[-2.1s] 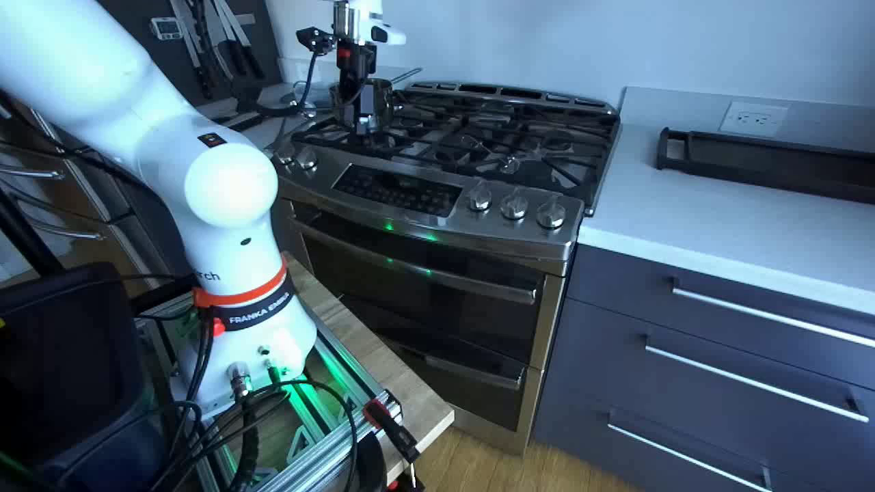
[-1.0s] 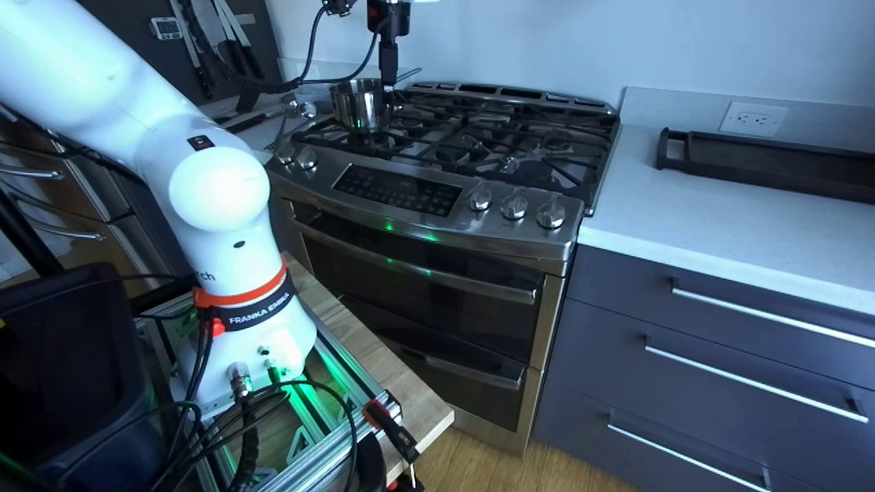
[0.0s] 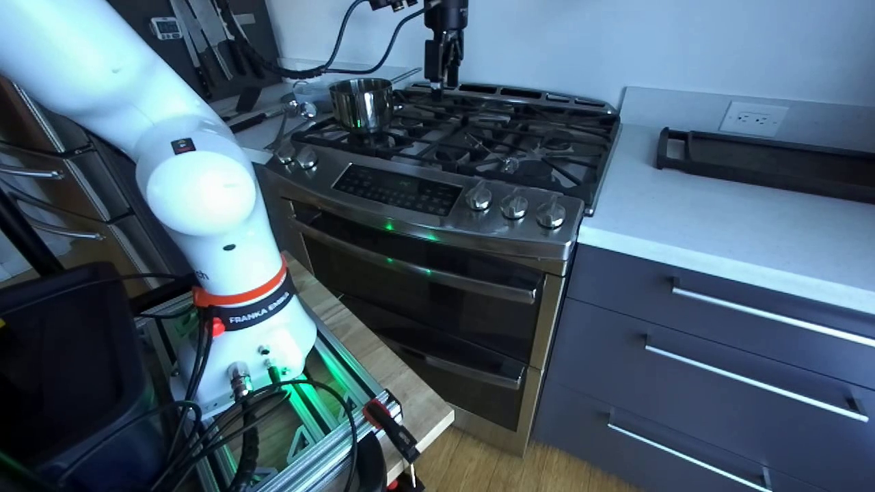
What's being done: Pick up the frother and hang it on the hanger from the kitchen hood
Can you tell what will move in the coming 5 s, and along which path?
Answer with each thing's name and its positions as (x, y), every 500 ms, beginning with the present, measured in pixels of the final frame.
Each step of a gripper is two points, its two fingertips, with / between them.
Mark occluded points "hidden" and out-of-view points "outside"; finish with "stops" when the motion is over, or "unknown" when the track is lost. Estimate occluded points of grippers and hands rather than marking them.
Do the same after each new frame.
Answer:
metal wire frother: (477, 149) (477, 149) (477, 149) (477, 149) (477, 149) (480, 148) (483, 146) (480, 134) (473, 110) (466, 79) (455, 32)
gripper: (440, 103)/(453, 89) (466, 125)/(488, 115) (466, 143)/(489, 135) (475, 151)/(498, 141) (484, 157)/(496, 151) (490, 156)/(492, 156) (491, 156)/(492, 156) (492, 148)/(493, 148) (485, 125)/(486, 124) (472, 81)/(473, 80) (462, 33)/(463, 33)

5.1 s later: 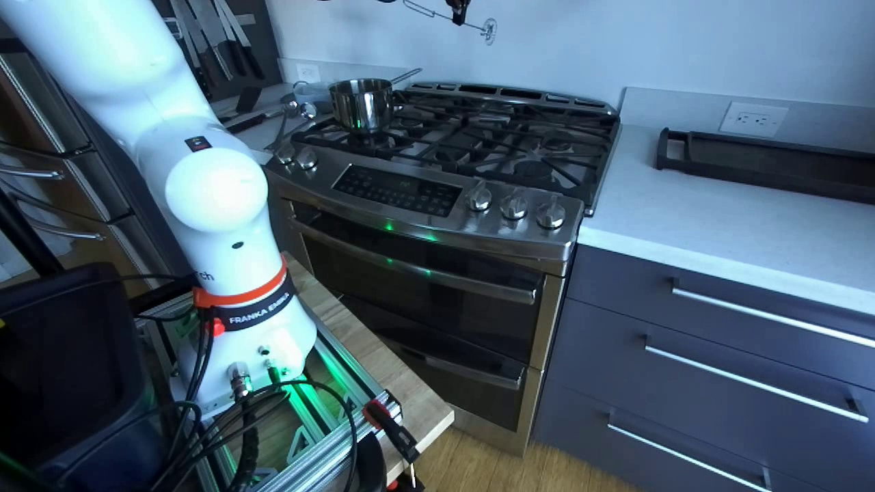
metal wire frother: (453, 19) (450, 11) (457, 0) hidden hidden hidden hidden hidden hidden hidden hidden
gripper: (458, 24)/(459, 23) (455, 20)/(455, 19) outside outside outside outside outside outside outside outside outside

